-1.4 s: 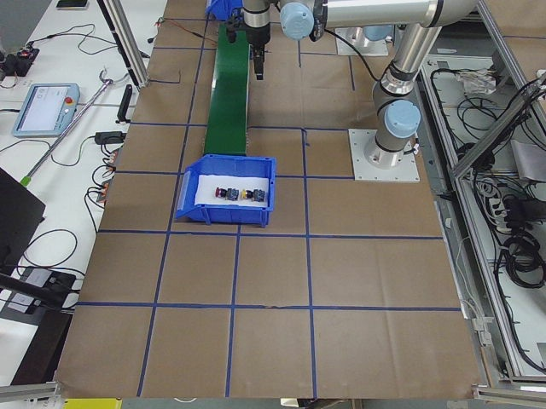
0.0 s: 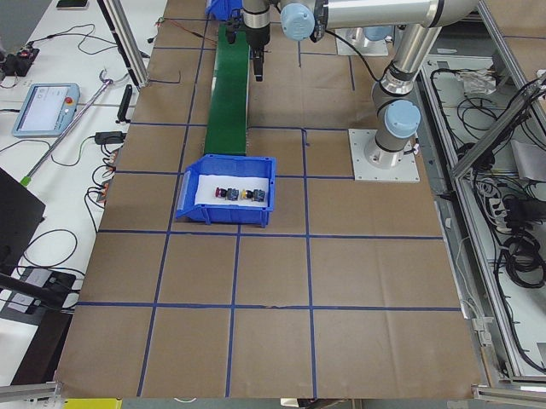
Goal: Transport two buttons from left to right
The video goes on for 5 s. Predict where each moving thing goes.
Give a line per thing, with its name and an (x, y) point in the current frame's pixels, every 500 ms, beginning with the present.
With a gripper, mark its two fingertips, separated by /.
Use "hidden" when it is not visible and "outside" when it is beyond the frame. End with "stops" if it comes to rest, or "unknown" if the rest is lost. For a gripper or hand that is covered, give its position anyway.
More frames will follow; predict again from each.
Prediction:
yellow push button: (253, 195) (253, 195) (253, 195) (253, 195) (253, 195) (253, 195) (252, 194) (247, 186) (241, 178) (235, 166) (229, 144)
robot's left gripper: (259, 81)/(260, 63) (253, 115)/(255, 95) (256, 168)/(258, 144) (250, 187)/(252, 164) (251, 197)/(253, 175) (254, 203)/(255, 182) (254, 205)/(256, 184) (253, 201)/(254, 191) (246, 193)/(247, 183) (233, 169)/(234, 159) (224, 132)/(224, 123)

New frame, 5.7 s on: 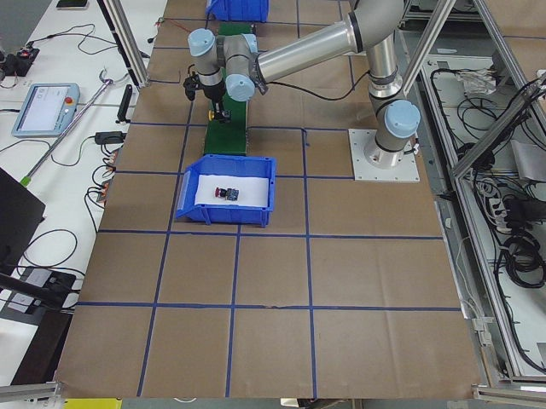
yellow push button: (220, 116) (222, 120) (224, 122) (224, 118) (224, 115) hidden hidden hidden (226, 97) (226, 95) (227, 92)
robot's left gripper: (223, 121)/(222, 114) (226, 126)/(225, 119) (223, 127)/(222, 116) (220, 108)/(219, 91) (222, 110)/(222, 91) (223, 145)/(226, 124) (226, 172)/(229, 149) (223, 185)/(226, 163) (222, 193)/(225, 172) (223, 198)/(226, 177) (224, 201)/(227, 180)

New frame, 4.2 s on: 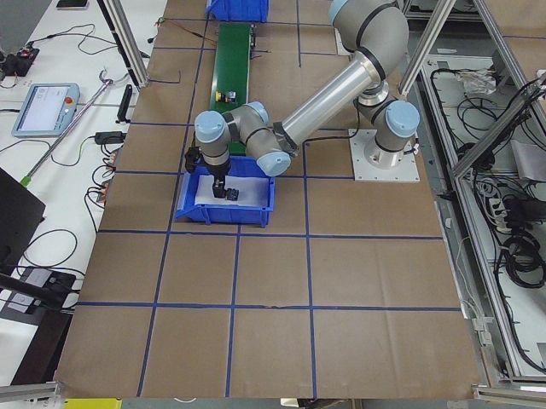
yellow push button: (226, 97) (226, 94) (227, 91) (227, 87) (227, 84) hidden hidden hidden hidden hidden hidden
red push button: (227, 194) (226, 193) (225, 193) (224, 190) (220, 178) (217, 157) (217, 142) (220, 138) (223, 134) (224, 132) (224, 129)
robot's left gripper: (222, 196)/(225, 174) (224, 200)/(227, 179) (224, 200)/(227, 182) (221, 195)/(223, 187) (216, 184)/(218, 175) (215, 166)/(217, 157) (218, 133)/(218, 124) (222, 129)/(222, 122) (224, 137)/(223, 130) (224, 138)/(223, 129) (218, 135)/(216, 118)

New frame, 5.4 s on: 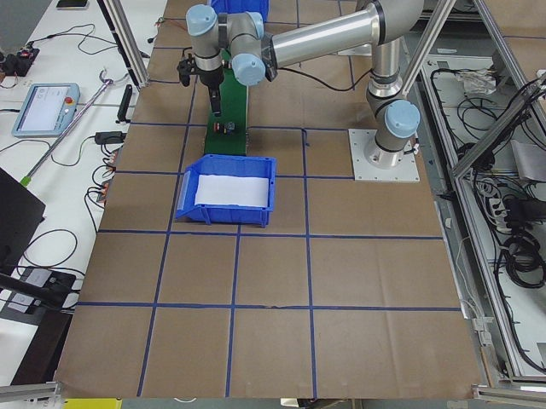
yellow push button: (229, 64) (229, 61) (229, 59) (229, 56) (229, 53) (229, 51) (230, 48) (230, 46) (230, 44) hidden hidden
red push button: (224, 128) (225, 124) (225, 121) (225, 117) (226, 114) (226, 111) (226, 108) (227, 105) (227, 102) (227, 98) (227, 94)
robot's left gripper: (219, 115)/(217, 97) (234, 81)/(234, 63) (250, 77)/(250, 59) (255, 80)/(255, 62) stops
robot's right gripper: outside outside (254, 3)/outside (247, 12)/(247, 1) (241, 22)/(242, 11) (232, 30)/(234, 19) (230, 34)/(231, 23) (232, 42)/(233, 31) (233, 49)/(235, 38) (234, 46)/(235, 41) (237, 17)/(238, 12)

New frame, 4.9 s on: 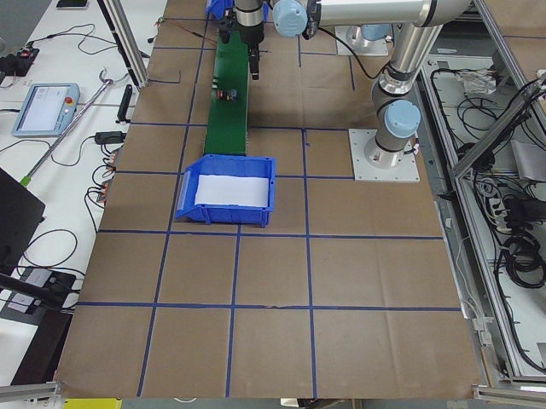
red push button: (227, 95) (227, 92) (228, 89) (228, 85) (229, 82) (229, 79) (229, 75) (230, 72) (230, 69) (230, 66) (230, 62)
robot's right gripper: (236, 23)/(237, 18) outside outside outside (257, 7)/(257, 3) (254, 4)/outside outside outside outside outside outside

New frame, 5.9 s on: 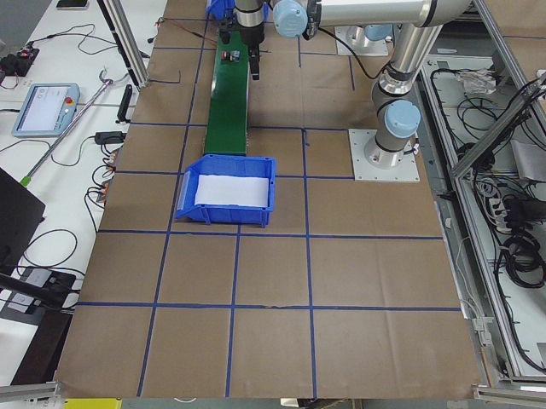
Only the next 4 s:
robot's right gripper: (240, 14)/(242, 1) (232, 26)/(235, 14) (227, 39)/(229, 27) (229, 48)/(231, 37) (234, 52)/(236, 43) (233, 40)/(235, 34) outside outside outside

